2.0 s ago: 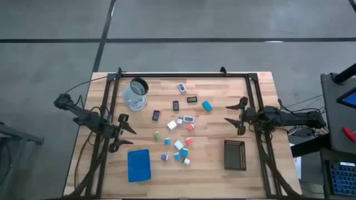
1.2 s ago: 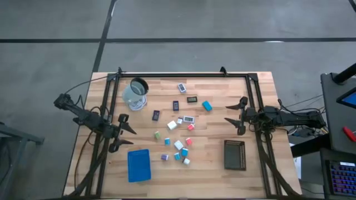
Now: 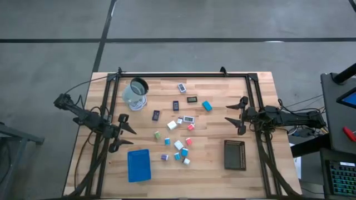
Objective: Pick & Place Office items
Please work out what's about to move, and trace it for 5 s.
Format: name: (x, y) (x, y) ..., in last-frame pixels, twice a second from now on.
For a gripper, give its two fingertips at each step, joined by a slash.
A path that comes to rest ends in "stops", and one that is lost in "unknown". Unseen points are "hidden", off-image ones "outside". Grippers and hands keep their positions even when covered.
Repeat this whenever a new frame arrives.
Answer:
robot's right gripper: (225, 118)/(225, 108) (225, 119)/(225, 108) (225, 118)/(225, 108) (225, 111)/(226, 103) (220, 109)/(223, 102) (212, 110)/(215, 103) (210, 110)/(213, 102) (208, 115)/(210, 106) (206, 118)/(206, 108) (204, 123)/(203, 113) (201, 124)/(199, 115)

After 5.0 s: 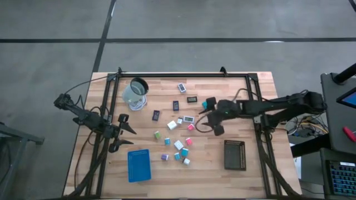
robot's right gripper: (201, 124)/(199, 115) (197, 128)/(193, 120) (194, 130)/(189, 123) (193, 132)/(188, 125) (193, 134)/(187, 127) (192, 134)/(187, 127) (191, 133)/(188, 127) (190, 130)/(188, 127) (189, 130)/(186, 126) (188, 130)/(186, 126) (187, 127)/(185, 123)

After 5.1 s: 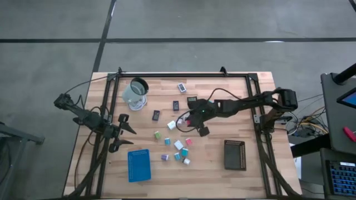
pink and white eraser: (189, 123) (195, 119) (209, 120) (217, 127) (227, 135) hidden hidden hidden hidden hidden hidden
robot's right gripper: (187, 126)/(185, 121) (192, 121)/(191, 116) (206, 126)/(205, 121) (215, 133)/(215, 128) (224, 140)/(225, 135) (231, 146)/(233, 142) (230, 150)/(233, 146) (229, 152)/(232, 149) (228, 152)/(232, 148) (227, 153)/(232, 148) (225, 150)/(229, 146)

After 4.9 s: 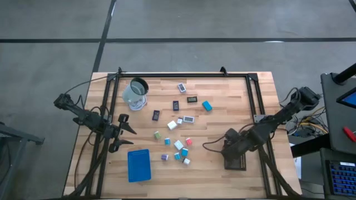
robot's right gripper: (226, 151)/(231, 147) (217, 138)/(220, 133) (202, 132)/(206, 127) (192, 134)/(196, 129) (187, 138)/(191, 134) (186, 141)/(191, 136) (186, 143)/(190, 138) (187, 142)/(189, 139) (188, 141)/(191, 137) (195, 135)/(198, 132) (217, 138)/(219, 134)

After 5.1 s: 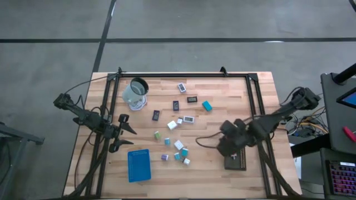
robot's right gripper: (220, 140)/(223, 136) (231, 148)/(235, 145) (227, 153)/(231, 151) (227, 154)/(232, 151) (227, 154)/(232, 150) (224, 144)/(228, 140) (216, 138)/(220, 132) (205, 137)/(208, 130) (195, 143)/(197, 135) (185, 147)/(186, 140) (184, 152)/(185, 145)

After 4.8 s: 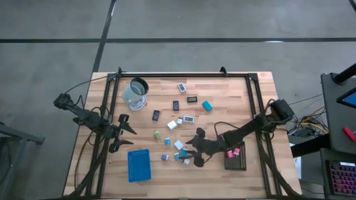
blue and white eraser: (185, 152) (185, 152) (185, 152) (185, 152) (190, 149) (202, 147) (206, 147) (209, 147) (209, 147) (207, 146) (204, 145)
robot's right gripper: (184, 151)/(185, 144) (183, 153)/(184, 146) (183, 156)/(184, 149) (184, 155)/(185, 149) (189, 151)/(190, 144) (201, 150)/(203, 144) (207, 148)/(210, 142) (205, 150)/(208, 144) (206, 149)/(211, 142) (205, 153)/(210, 146) (205, 152)/(210, 146)

